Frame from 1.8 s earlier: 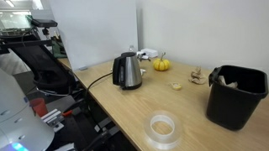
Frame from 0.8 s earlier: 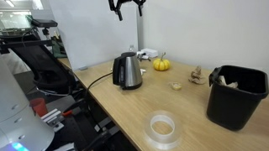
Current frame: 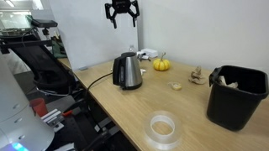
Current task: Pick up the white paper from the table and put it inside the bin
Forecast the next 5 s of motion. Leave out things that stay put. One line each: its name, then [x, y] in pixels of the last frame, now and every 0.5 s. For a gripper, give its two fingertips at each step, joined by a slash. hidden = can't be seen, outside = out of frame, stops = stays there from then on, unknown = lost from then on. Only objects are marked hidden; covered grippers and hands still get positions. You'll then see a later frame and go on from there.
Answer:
black two-finger gripper: [116, 28]/[134, 26] [117, 31]/[135, 29] [122, 45]/[137, 43] [123, 54]/[138, 52] [125, 63]/[140, 60] [126, 67]/[141, 64] [127, 66]/[141, 62] [127, 59]/[140, 53] [125, 57]/[139, 51] [124, 60]/[137, 52] [123, 64]/[136, 54]

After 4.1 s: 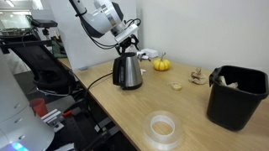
crumpled white paper: [136, 73] [136, 73] [136, 73] [136, 73] [137, 73] [140, 73] [144, 74] [147, 72] [150, 63] [159, 49] [178, 39]
black two-finger gripper: [125, 57]/[139, 50] [124, 61]/[137, 52] [123, 65]/[136, 54] [122, 69]/[134, 56] [124, 71]/[136, 60] [133, 72]/[143, 65] [140, 71]/[144, 68] [143, 68]/[145, 67] [146, 59]/[148, 58] [155, 44]/[156, 42] [173, 33]/[175, 32]

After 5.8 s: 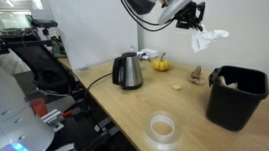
crumpled white paper: [207, 39] [222, 46] [237, 53] [246, 62] [245, 71] [244, 74] [244, 74] [244, 74] [246, 74] [248, 73] [251, 77]
black two-finger gripper: [200, 31]/[202, 29] [218, 38]/[220, 36] [235, 44]/[237, 42] [247, 49]/[252, 45] [248, 47]/[261, 37] [241, 50]/[258, 37] [233, 60]/[247, 47] [235, 65]/[245, 53] [239, 71]/[249, 61] [237, 71]/[248, 62] [236, 63]/[249, 52]

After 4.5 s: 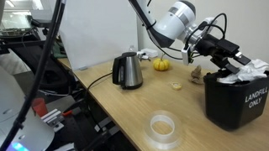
crumpled white paper: [248, 73] [251, 77] [254, 81] stops
black two-finger gripper: [237, 71]/[248, 62] [236, 63]/[249, 52] [234, 55]/[249, 42] [234, 54]/[249, 42] [242, 51]/[254, 42] [252, 49]/[260, 44] [254, 56]/[259, 55] [258, 60]/[263, 60] [253, 65]/[257, 65] [250, 70]/[253, 69] [251, 72]/[253, 72]

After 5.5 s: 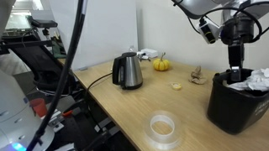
crumpled white paper: [254, 81] [254, 81] [257, 84] [256, 89] [257, 89] [259, 88] stops
black plastic bin: [242, 100] [242, 100] [243, 99] [246, 95] [246, 95] [247, 94] [249, 91] stops
black two-finger gripper: [236, 79]/[236, 82] [242, 79]/[237, 83] [249, 82]/[243, 86] [254, 87]/[245, 91] [255, 86]/[246, 91] [257, 85]/[247, 89] [260, 85]/[251, 89] [263, 85]/[254, 89] stops

